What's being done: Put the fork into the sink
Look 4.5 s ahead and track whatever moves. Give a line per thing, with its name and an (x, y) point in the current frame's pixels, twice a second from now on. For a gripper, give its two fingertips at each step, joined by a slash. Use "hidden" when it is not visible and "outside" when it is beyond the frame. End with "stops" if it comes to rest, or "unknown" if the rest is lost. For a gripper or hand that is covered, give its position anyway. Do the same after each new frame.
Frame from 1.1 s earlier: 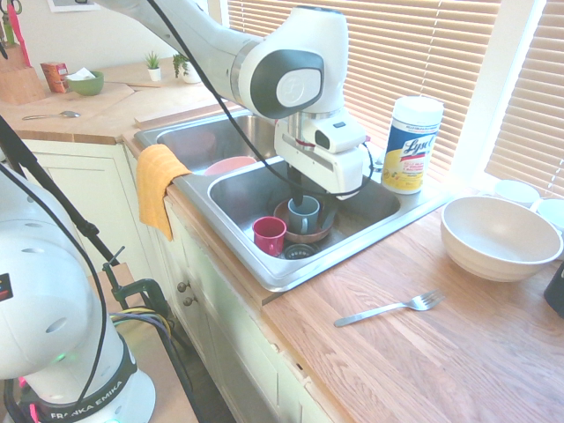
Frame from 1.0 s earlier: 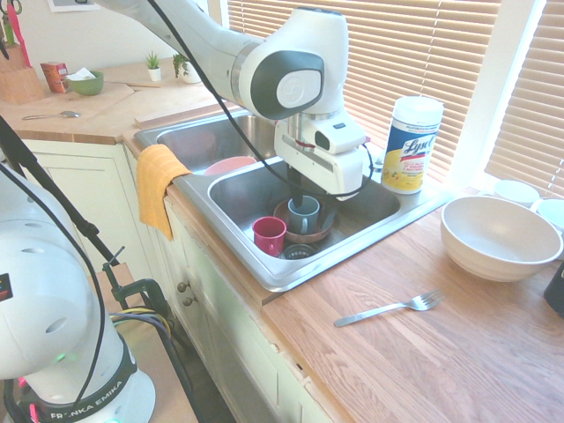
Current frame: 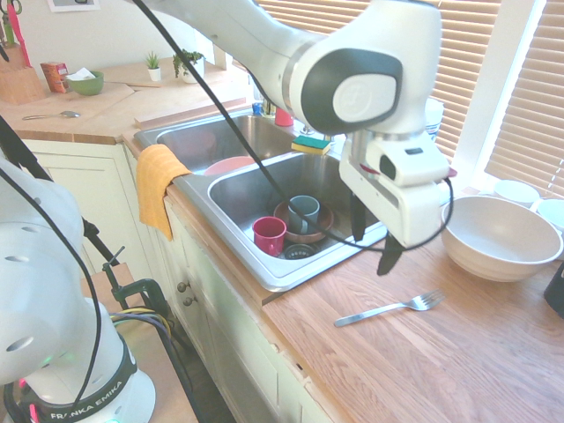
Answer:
silver fork: (389, 308) (389, 308) (389, 308) (389, 310) (386, 306) (391, 268) (351, 209) (307, 183) (301, 225) (304, 241)
gripper: (386, 274)/(363, 243) (403, 325)/(378, 285) (406, 317)/(378, 281) (396, 315)/(378, 291) (386, 303)/(383, 300) (393, 285)/(393, 284) (347, 171)/(347, 171) (314, 178)/(314, 178) (302, 226)/(302, 226) (304, 240)/(304, 240)

